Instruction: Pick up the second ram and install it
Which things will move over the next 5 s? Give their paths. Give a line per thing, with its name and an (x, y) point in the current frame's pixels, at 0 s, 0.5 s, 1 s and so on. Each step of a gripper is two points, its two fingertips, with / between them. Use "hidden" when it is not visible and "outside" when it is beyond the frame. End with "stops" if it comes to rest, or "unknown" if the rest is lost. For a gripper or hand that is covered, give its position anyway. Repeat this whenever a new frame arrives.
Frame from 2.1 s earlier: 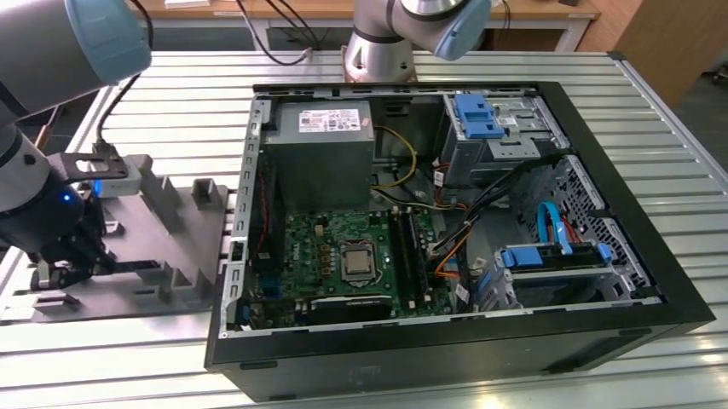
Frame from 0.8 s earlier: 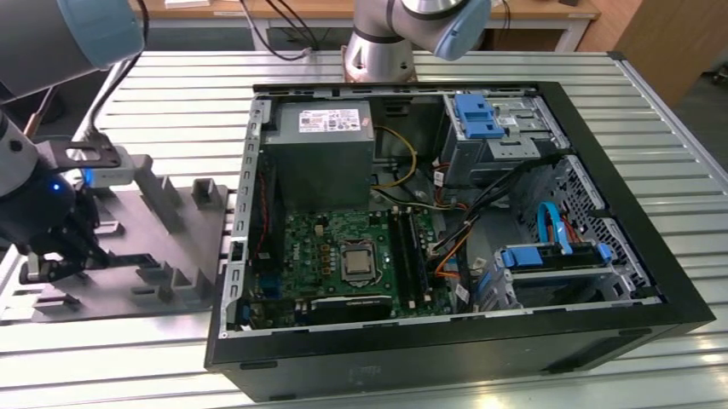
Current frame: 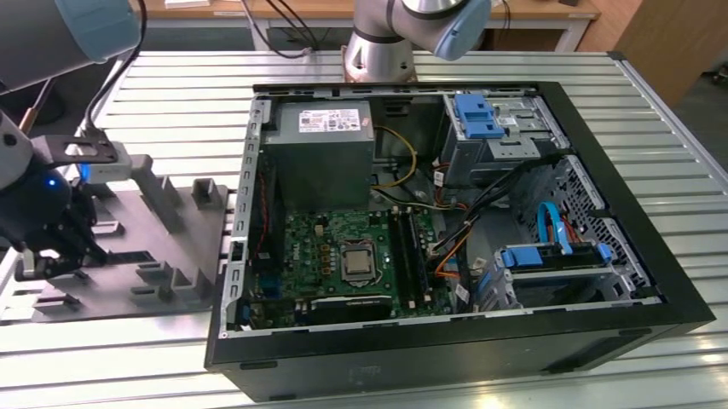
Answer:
blue RAM stick: (99, 260) (97, 259) (95, 256) (93, 254) (91, 253) (88, 251) (86, 249) (85, 247) (83, 246) (80, 244) (78, 242)
gripper: (102, 266)/(101, 268) (100, 264)/(99, 267) (98, 262)/(97, 265) (96, 260)/(96, 263) (95, 259)/(94, 262) (92, 257)/(92, 260) (91, 255)/(90, 258) (89, 254)/(88, 257) (88, 252)/(87, 255) stops

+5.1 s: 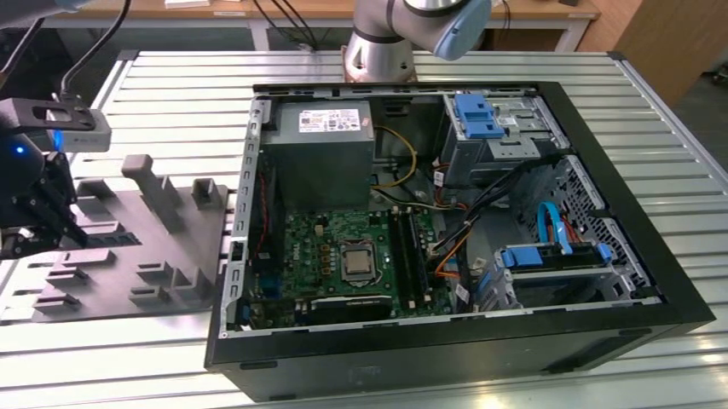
blue RAM stick: (77, 242) (74, 239) (72, 236) (68, 234) (65, 232) (62, 229) (59, 226) (56, 223) (53, 220) (49, 216) (45, 212)
gripper: (84, 249)/(83, 252) (81, 246)/(80, 249) (79, 244)/(78, 247) (76, 242)/(75, 245) (73, 239)/(72, 242) (71, 237)/(69, 240) (67, 234)/(66, 237) (64, 230)/(62, 233) (60, 227)/(59, 230) (57, 224)/(55, 227) (53, 220)/(51, 223)

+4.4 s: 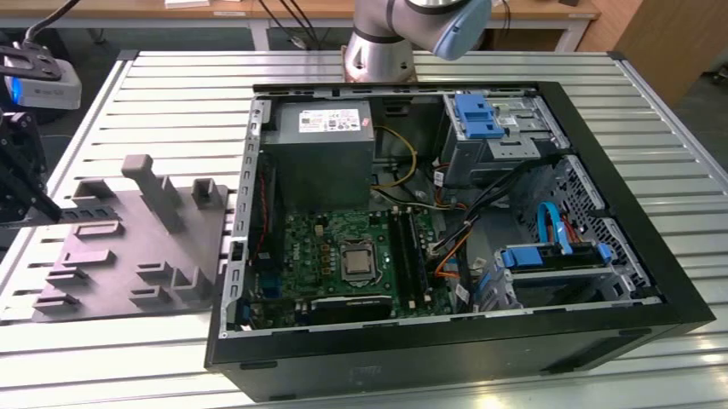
blue RAM stick: (50, 217) (46, 213) (41, 209) (36, 206) (32, 202) (28, 198) (24, 194) (20, 190) (17, 187) (14, 183) (11, 180)
gripper: (57, 224)/(56, 227) (53, 221)/(52, 224) (50, 217)/(48, 220) (46, 214)/(45, 217) (42, 210)/(41, 213) (38, 206)/(37, 209) (34, 202)/(33, 206) (30, 199)/(29, 202) (27, 196)/(26, 199) (24, 193)/(22, 196) (21, 190)/(19, 193)

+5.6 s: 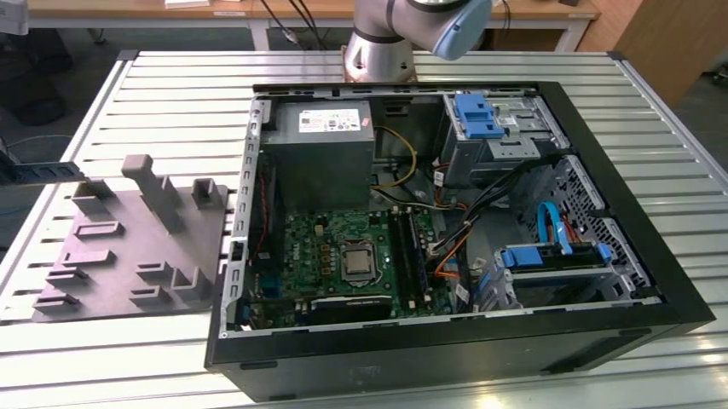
blue RAM stick: (6, 175) (5, 175) (11, 175) (25, 175) (40, 174) (55, 174) (71, 174) (88, 174) (104, 173) (118, 173) (130, 173)
gripper: (16, 185)/(14, 188) (14, 184)/(13, 187) (15, 184)/(13, 187) (26, 184)/(25, 187) (47, 183)/(45, 187) (62, 183)/(61, 186) (78, 183)/(77, 186) (94, 182)/(93, 185) (110, 182)/(109, 185) (125, 181)/(124, 185) (138, 181)/(137, 184)

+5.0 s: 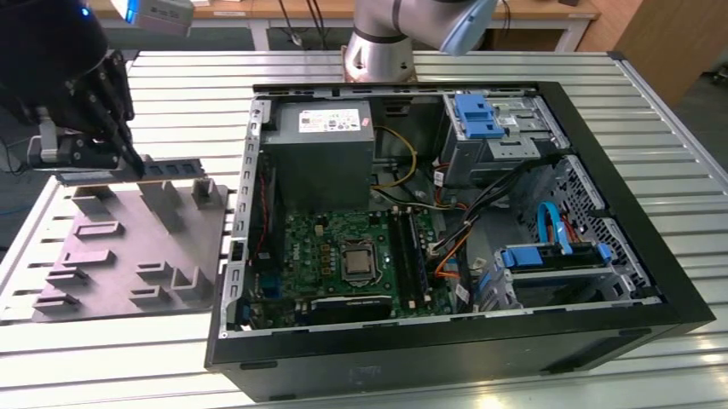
blue RAM stick: (130, 173) (144, 173) (156, 172) (167, 172) (179, 172) (190, 171) (201, 171) (213, 171) (224, 170) (235, 170) (245, 170)
gripper: (138, 181)/(137, 184) (151, 181)/(150, 184) (163, 180)/(162, 183) (174, 180)/(173, 183) (185, 180)/(184, 183) (196, 180)/(196, 183) (208, 179)/(207, 182) (219, 179)/(219, 182) (231, 179)/(230, 182) (242, 178)/(242, 181) (252, 178)/(252, 181)

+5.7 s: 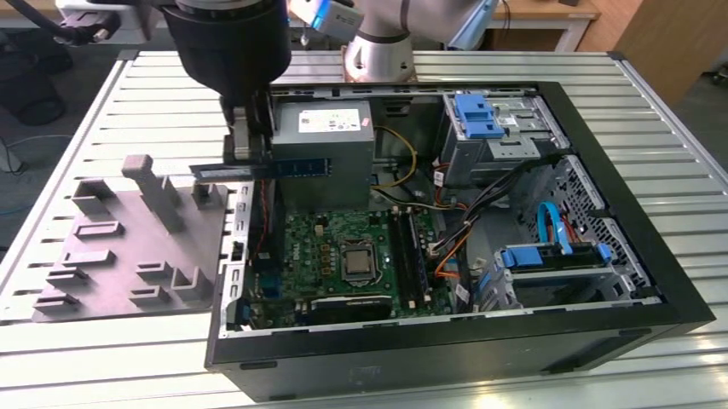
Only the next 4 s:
blue RAM stick: (260, 170) (272, 169) (283, 169) (293, 169) (303, 169) (313, 170) (323, 170) (333, 171) (342, 172)
gripper: (267, 178)/(267, 181) (278, 178)/(278, 181) (289, 177)/(289, 180) (299, 177)/(299, 180) (308, 177)/(308, 180) (317, 177)/(318, 180) (327, 176)/(327, 179) (337, 177)/(337, 180) (348, 179)/(348, 182)

